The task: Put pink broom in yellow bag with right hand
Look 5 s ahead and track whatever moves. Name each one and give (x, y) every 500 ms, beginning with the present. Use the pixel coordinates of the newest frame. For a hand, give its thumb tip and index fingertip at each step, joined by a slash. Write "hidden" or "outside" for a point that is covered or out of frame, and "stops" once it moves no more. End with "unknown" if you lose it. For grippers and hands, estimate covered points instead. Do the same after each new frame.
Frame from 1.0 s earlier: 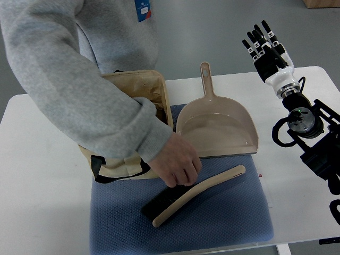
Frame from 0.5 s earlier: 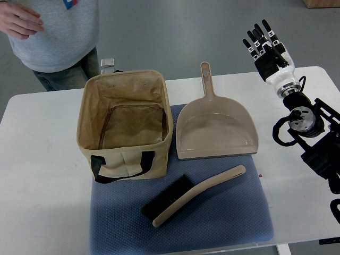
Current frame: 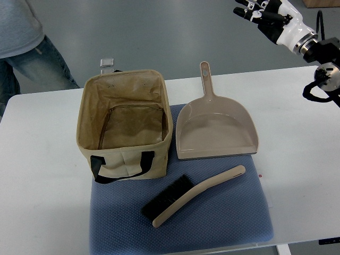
pink broom with black bristles: (189, 196) (189, 196) (189, 196) (189, 196) (189, 196) (190, 197) (192, 198) (195, 197) (212, 143) (198, 67) (175, 89)
black and white robot hand: (234, 11)/(237, 1) (219, 97)/(180, 50) (223, 151)/(180, 116) (223, 177)/(184, 146) (224, 193)/(191, 170) (224, 193)/(199, 178) (224, 190)/(206, 180) (223, 184)/(212, 178) (244, 130)/(235, 123) (237, 61)/(230, 48) (210, 68)/(191, 48)

